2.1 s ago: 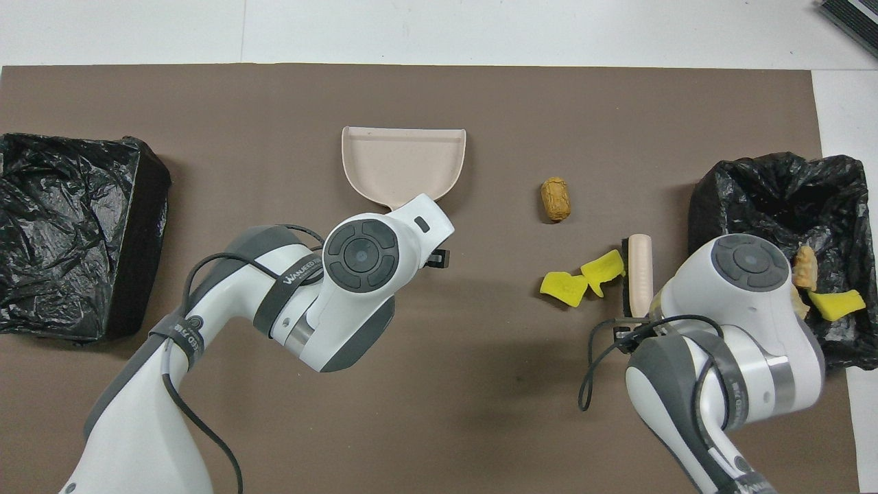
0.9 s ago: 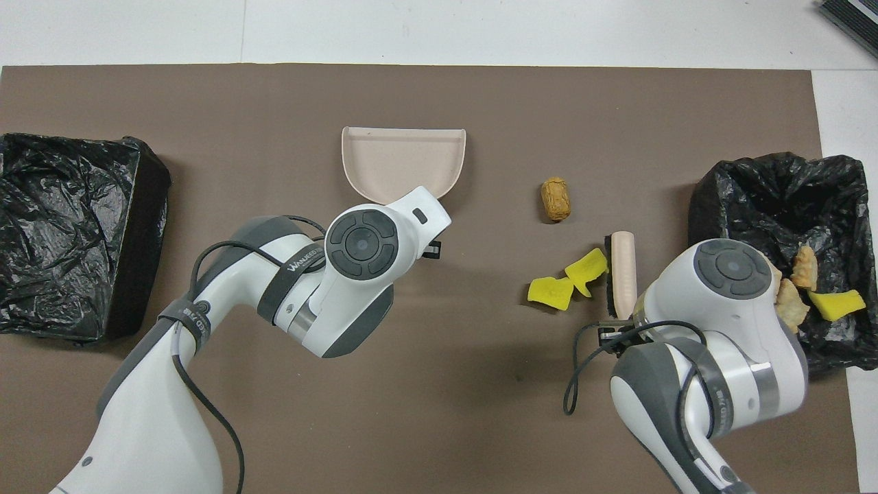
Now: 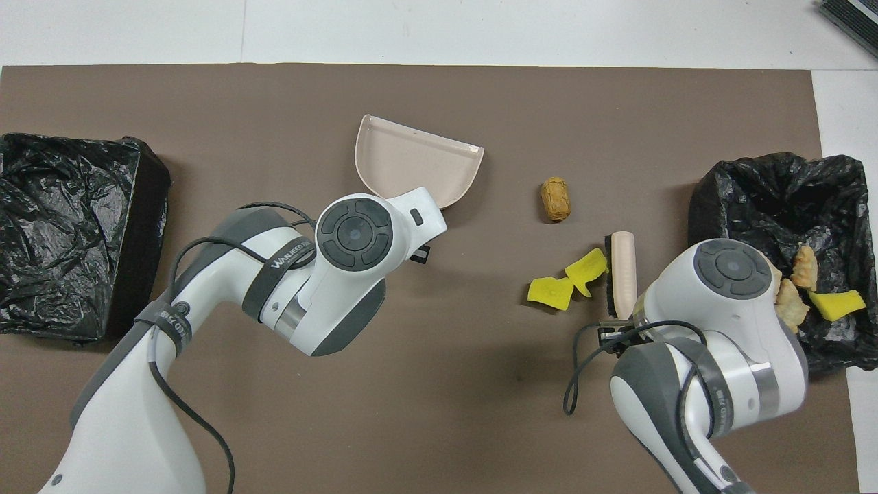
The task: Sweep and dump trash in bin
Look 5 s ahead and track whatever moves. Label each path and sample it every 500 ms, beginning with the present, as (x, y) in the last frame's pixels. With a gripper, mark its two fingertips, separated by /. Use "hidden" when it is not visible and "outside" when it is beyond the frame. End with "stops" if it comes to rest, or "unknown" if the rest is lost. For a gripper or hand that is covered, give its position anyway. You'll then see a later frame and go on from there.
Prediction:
beige dustpan: (413, 180) (394, 200) (394, 227) (394, 246) (402, 274) (408, 293) (409, 295) (394, 254) (394, 246) stops
beige hand brush: (626, 307) (626, 307) (631, 309) (636, 312) (579, 321) (503, 323) (464, 317) (538, 253) (608, 226) (548, 241) (485, 260)
yellow sponge piece: (550, 291) (550, 291) (550, 291) (550, 291) (525, 305) (463, 322) (419, 309) (394, 260) (392, 250) (395, 249) (387, 234)
yellow and green sponge piece: (587, 269) (587, 269) (589, 269) (590, 269) (546, 271) (478, 275) (438, 275) (449, 236) (451, 226) (452, 224) (431, 208)
brown oval nugget: (556, 199) (556, 199) (556, 199) (556, 199) (556, 199) (556, 199) (556, 199) hidden (556, 199) (510, 210) (446, 230)
robot's left gripper: (376, 252)/(360, 243) (323, 248)/(313, 232) (319, 259)/(313, 242) (318, 266)/(317, 248) (328, 290)/(328, 272) (332, 307)/(332, 289) (327, 306)/(327, 288) (314, 285)/(310, 267) (318, 279)/(312, 262) stops
robot's right gripper: (633, 351)/(618, 351) (633, 351)/(618, 351) (646, 355)/(630, 355) (643, 365)/(629, 365) (572, 367)/(558, 364) (492, 364)/(478, 363) (462, 339)/(447, 339) (550, 296)/(535, 298) (631, 263)/(616, 267) (570, 275)/(557, 279) (481, 305)/(468, 308)

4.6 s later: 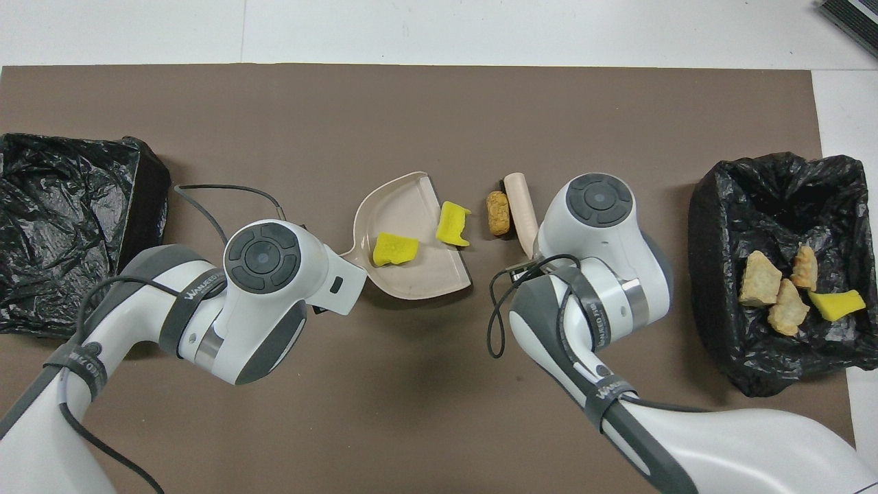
beige dustpan: (395, 244) (395, 245) (385, 247) (329, 238) (208, 224) (72, 219) (13, 232) (7, 233) hidden hidden (202, 189)
beige hand brush: (531, 246) (470, 265) (475, 269) (472, 292) (424, 354) (395, 401) stops
yellow sponge piece: (395, 248) (385, 229) (373, 222) (322, 213) (201, 201) (63, 198) (0, 209) hidden (11, 233) (23, 235) (32, 236)
yellow and green sponge piece: (453, 224) (424, 203) (409, 201) (364, 199) (254, 192) (117, 188) (34, 209) (25, 212) (51, 221) (68, 226) (80, 229)
brown oval nugget: (498, 213) (428, 236) (397, 246) (343, 239) (224, 226) (91, 226) (25, 251) (40, 273) (51, 287) stops
robot's left gripper: (320, 278)/(315, 261) (320, 278)/(315, 261) (307, 270)/(304, 253) (246, 243)/(245, 225) (87, 238)/(85, 216) outside outside outside outside outside (113, 255)/(97, 237)
robot's right gripper: (546, 280)/(534, 284) (467, 311)/(454, 315) (490, 311)/(477, 315) (489, 333)/(475, 335) (425, 413)/(411, 414) (410, 449)/(391, 451) (430, 419)/(375, 424) (506, 330)/(445, 336) (668, 246)/(600, 256) (817, 246)/(742, 245) (822, 259)/(747, 258)

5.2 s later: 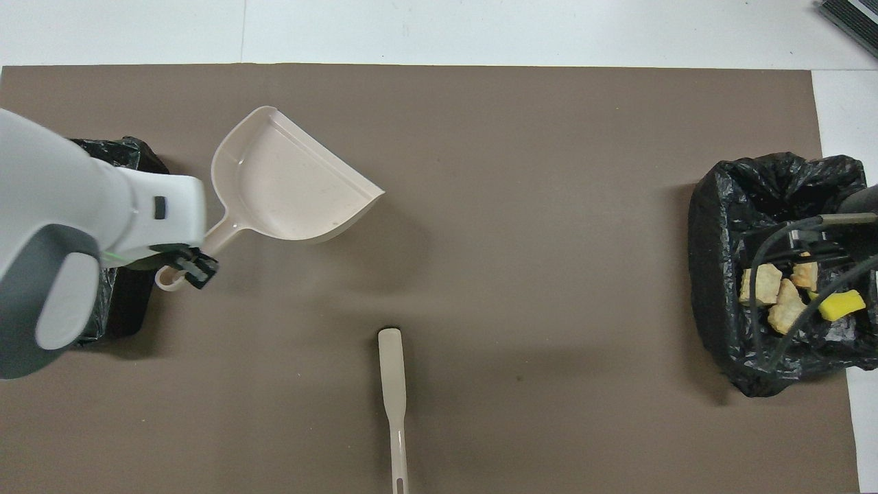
beige dustpan: (276, 188) (349, 193) (401, 208) (409, 202) (382, 188) stops
robot's left gripper: (204, 263)/(187, 248) (341, 276)/(322, 268) (426, 292)/(408, 289) (385, 256)/(366, 255) (380, 250)/(357, 249) (392, 246)/(340, 244) (374, 230)/(321, 225) (276, 214)/(214, 200) (141, 210)/(66, 187) (73, 211)/outside (37, 215)/outside

